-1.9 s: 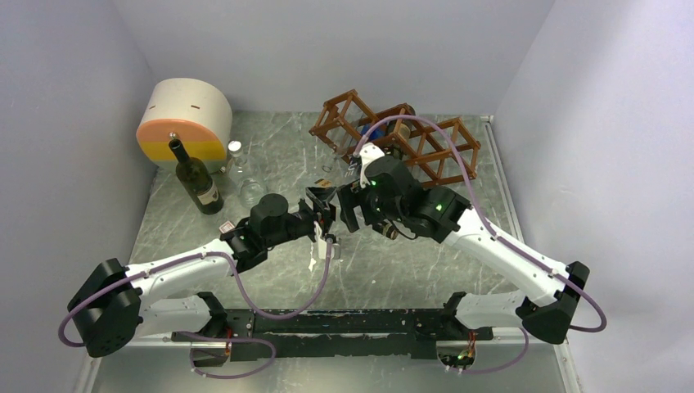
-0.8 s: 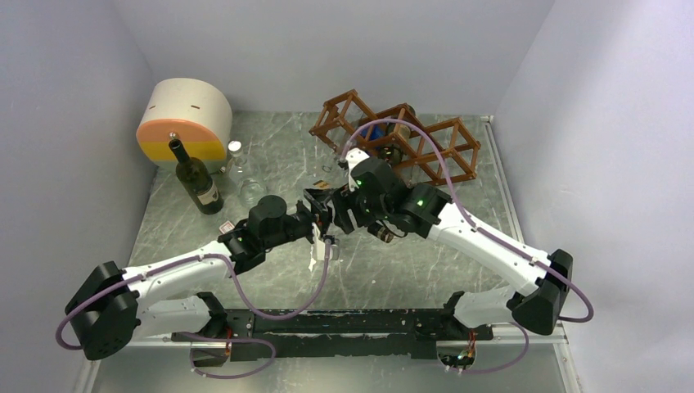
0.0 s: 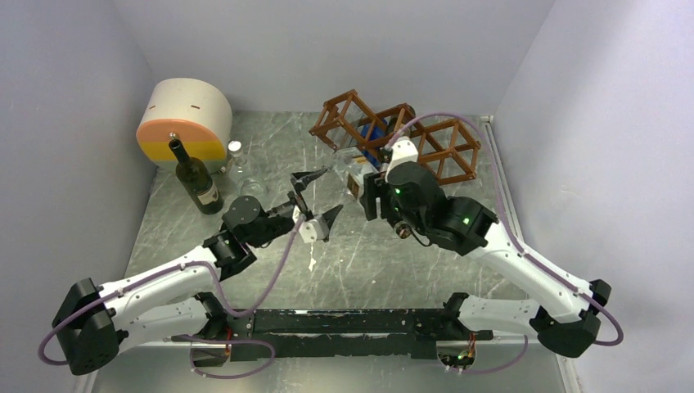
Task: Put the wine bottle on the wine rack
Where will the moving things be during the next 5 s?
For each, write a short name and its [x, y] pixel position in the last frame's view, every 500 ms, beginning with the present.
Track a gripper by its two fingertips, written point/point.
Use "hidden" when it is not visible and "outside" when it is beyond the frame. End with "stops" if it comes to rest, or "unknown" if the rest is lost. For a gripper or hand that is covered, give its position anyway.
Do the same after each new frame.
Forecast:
clear bottle with black cap: [367, 190] [407, 196] [431, 200] [434, 194] [437, 188] [442, 188] [443, 187] [444, 187] [445, 185] [445, 190] [445, 196]
robot's left gripper: [329, 171]/[343, 205] [316, 180]/[340, 203] [316, 188]/[342, 192] [314, 190]/[339, 189] [314, 191]/[339, 190] [314, 191]/[339, 191] [314, 191]/[339, 192] [308, 191]/[334, 189] [305, 188]/[332, 191] [308, 190]/[335, 195] [309, 191]/[337, 196]
robot's right gripper: [364, 198]/[389, 191] [401, 204]/[427, 205] [421, 204]/[447, 212] [426, 199]/[450, 208] [427, 191]/[450, 201] [434, 190]/[456, 200] [436, 186]/[457, 197] [434, 186]/[455, 197] [436, 184]/[457, 195] [436, 191]/[456, 202] [438, 196]/[458, 206]

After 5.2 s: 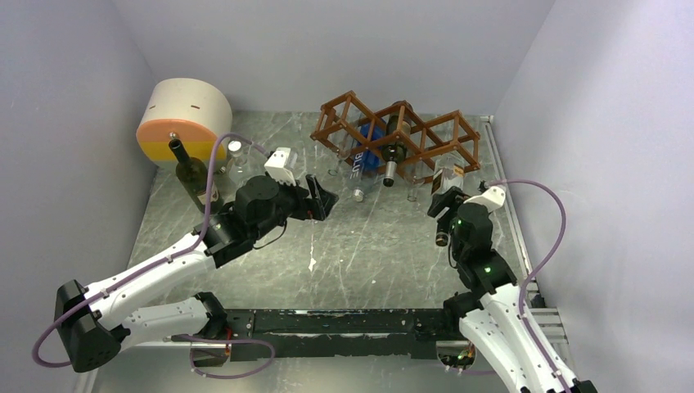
clear bottle with black cap: [446, 199] [444, 192] [445, 187] [445, 181] [445, 174] [444, 165] [444, 160] stops
robot's right gripper: [437, 195]/[457, 205] [433, 189]/[454, 198] [433, 184]/[454, 192] [435, 179]/[455, 186] [436, 171]/[455, 179] [438, 160]/[456, 168] [439, 150]/[463, 162] [449, 144]/[475, 159] [441, 179]/[458, 187] [439, 183]/[448, 187] [437, 175]/[456, 183]

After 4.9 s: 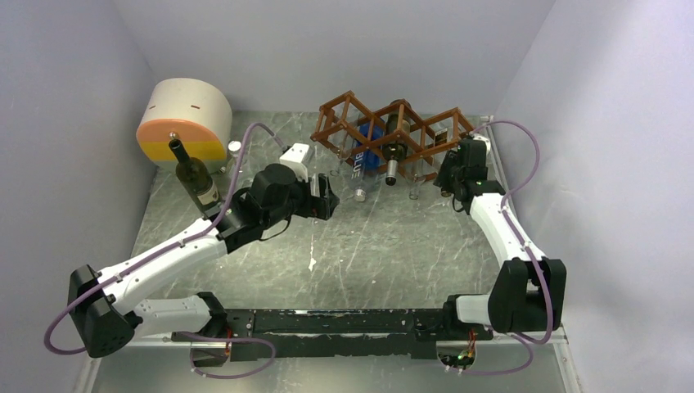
large green wine bottle: [197, 181] [197, 181] [197, 181] [197, 181] [192, 185] [223, 182] [273, 197] [310, 205] stops
robot's left gripper: [308, 192]/[337, 199] [273, 168]/[304, 167] [164, 127]/[201, 113] [165, 152]/[190, 141] [172, 155]/[181, 152] [190, 146]/[200, 145] [269, 164]/[277, 167] [305, 174]/[313, 179] [287, 155]/[312, 169] [242, 157]/[272, 165] [260, 171]/[287, 181]
robot's right gripper: [439, 178]/[453, 184] [445, 158]/[466, 169] [432, 153]/[450, 160] [429, 154]/[447, 160] [428, 155]/[446, 161] [427, 154]/[444, 160] [419, 159]/[435, 164] [398, 167]/[412, 164] [344, 192]/[358, 183] [297, 190]/[315, 177] [304, 180]/[312, 176]

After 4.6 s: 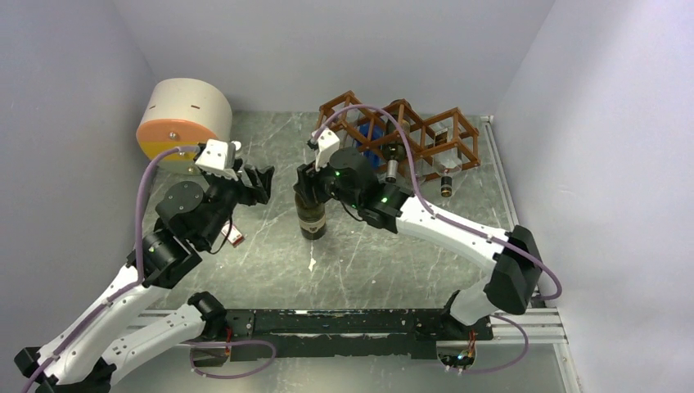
large green wine bottle: [310, 205] [315, 200] [320, 196] [323, 196] [318, 203] [303, 211] [292, 216] [288, 218] [286, 219] [296, 198] [316, 157]
robot's left gripper: [244, 159]/[273, 166] [274, 182]/[300, 196] [301, 191]/[323, 215] [318, 194]/[330, 219] [312, 199]/[319, 229] [288, 191]/[292, 220] [282, 199]/[283, 226] [282, 199]/[282, 226] [282, 200]/[282, 226] [281, 201]/[281, 228] [283, 187]/[287, 218]
robot's right gripper: [295, 186]/[311, 176] [311, 178]/[319, 174] [329, 164]/[338, 159] [331, 176]/[339, 170] [343, 184]/[361, 167] [332, 207]/[352, 188] [328, 230]/[345, 212] [320, 244]/[335, 226] [315, 247]/[327, 231] [317, 247]/[322, 239] [334, 226]/[341, 219]

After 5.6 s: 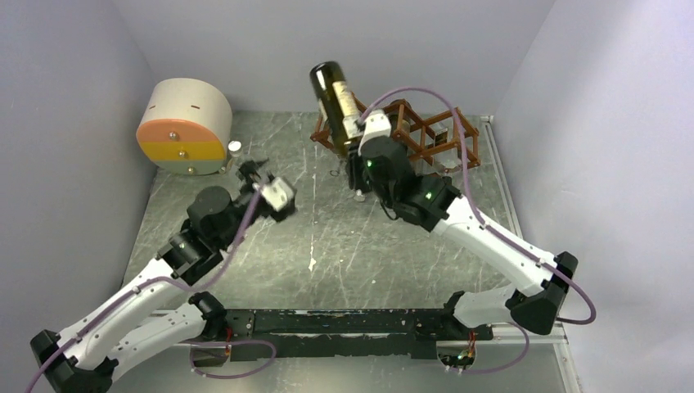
large green wine bottle: [338, 110] [360, 108] [373, 115] [375, 119] [371, 124] stops
clear bottle with silver cap: [247, 179] hidden hidden hidden hidden [247, 179] [247, 179] [247, 179] [249, 180] [259, 187] [270, 193]
robot's left gripper: [269, 159]/[295, 187] [259, 147]/[292, 159] [262, 152]/[294, 163] [264, 154]/[295, 166] [264, 155]/[295, 167] [261, 155]/[293, 166] [220, 148]/[257, 152] [176, 152]/[215, 142] [165, 158]/[202, 142] [161, 161]/[198, 144] [183, 162]/[219, 148]
robot's right gripper: [349, 165]/[359, 163] [368, 146]/[377, 148] [361, 154]/[370, 158] [359, 154]/[367, 158] [352, 151]/[371, 160] [359, 140]/[380, 149] [305, 134]/[328, 132] [247, 170]/[268, 158] [227, 165]/[247, 153] [233, 158]/[241, 153] [271, 182]/[280, 176]

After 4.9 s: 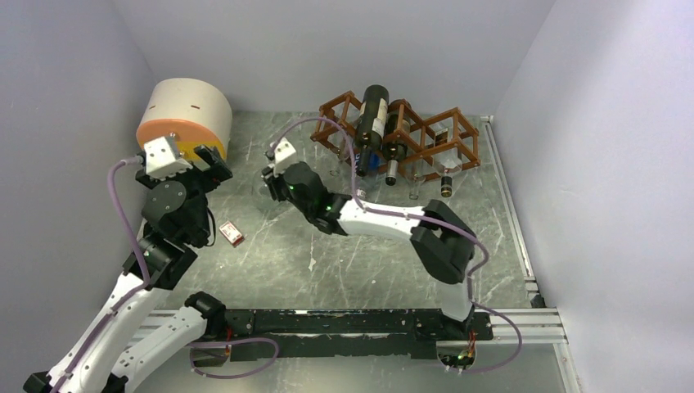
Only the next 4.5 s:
clear bottle with silver cap: [267, 192] [281, 204] [294, 215] [306, 227] [305, 228] [304, 230] [304, 230] [305, 229] [306, 210] [300, 157]
robot's left gripper: [178, 161]/[214, 146] [232, 183]/[263, 175] [263, 203]/[291, 197] [274, 212]/[300, 206] [274, 215]/[300, 209] [275, 215]/[301, 209] [273, 214]/[299, 208] [257, 198]/[285, 190] [232, 186]/[261, 175] [224, 183]/[255, 173]
robot's right gripper: [266, 177]/[275, 172] [304, 222]/[313, 217] [331, 253]/[339, 247] [339, 270]/[347, 264] [335, 274]/[345, 264] [322, 264]/[331, 256] [320, 260]/[328, 253] [328, 262]/[335, 255] [329, 249]/[336, 242] [322, 188]/[332, 182]

